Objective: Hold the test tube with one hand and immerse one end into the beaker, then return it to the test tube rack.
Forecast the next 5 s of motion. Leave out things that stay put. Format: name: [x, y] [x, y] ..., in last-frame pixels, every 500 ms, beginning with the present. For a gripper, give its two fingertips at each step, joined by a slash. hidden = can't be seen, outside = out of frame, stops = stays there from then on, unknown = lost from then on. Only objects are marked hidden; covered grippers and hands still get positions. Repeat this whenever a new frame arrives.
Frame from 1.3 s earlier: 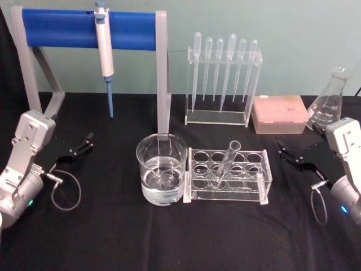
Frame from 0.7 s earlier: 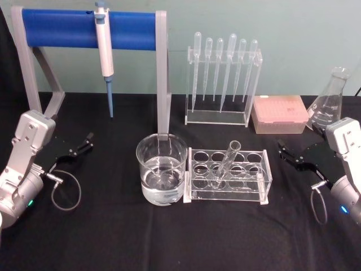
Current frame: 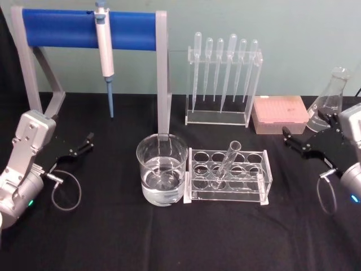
clear glass test tube: [226, 165] [226, 165] [226, 165] [226, 165] [226, 165] [226, 165] [226, 161] [228, 146] [229, 130] [230, 120] [230, 117]
robot's right gripper: [285, 132]/[318, 114] [270, 158]/[294, 129] [246, 191]/[261, 156] [225, 181]/[241, 150] [217, 176]/[234, 146] [220, 170]/[231, 150] [225, 164]/[229, 156] [227, 155]/[231, 148] [227, 130]/[231, 121] [228, 113]/[232, 105] [228, 113]/[232, 105]

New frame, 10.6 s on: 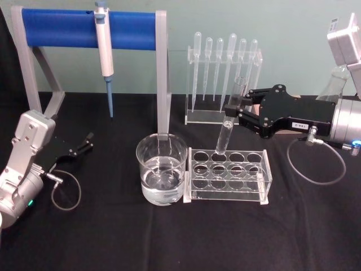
clear glass test tube: [230, 116] [228, 113] [196, 99] [185, 114] [175, 128] [166, 141] [166, 147] [165, 153] stops
robot's right gripper: [229, 112]/[233, 104] [227, 109]/[231, 101] [193, 94]/[197, 85] [170, 105]/[174, 96] [165, 123]/[168, 114] [162, 137]/[165, 128] [162, 144]/[166, 136] [162, 151]/[165, 143] [163, 154]/[167, 146] stops

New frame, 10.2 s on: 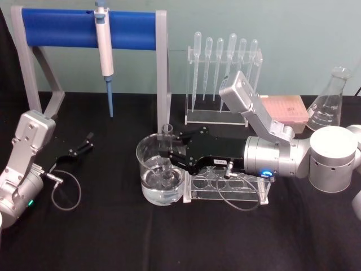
clear glass test tube: [167, 155] [167, 155] [167, 155] [167, 155] [171, 151] [193, 137] [214, 122] [231, 114] [232, 136] [230, 143] [228, 152]
robot's right gripper: [163, 154]/[167, 146] [163, 154]/[167, 146] [163, 154]/[167, 146] [163, 154]/[167, 146] [163, 149]/[167, 141] [166, 116]/[170, 107] [192, 94]/[197, 85] [235, 110]/[239, 101] [230, 133]/[234, 125] [229, 140]/[233, 131] [225, 149]/[229, 142]

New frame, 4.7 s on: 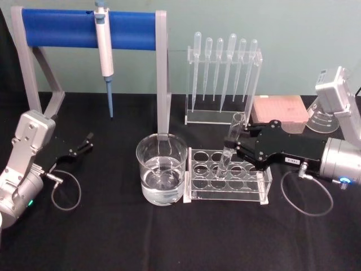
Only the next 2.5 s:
clear glass test tube: [230, 146] [226, 156] [225, 160] [223, 163] stops
robot's right gripper: [228, 143]/[232, 135] [224, 154]/[228, 146] [223, 155]/[227, 147] [221, 143]/[234, 121] [252, 94]/[283, 74] [264, 121]/[298, 108]

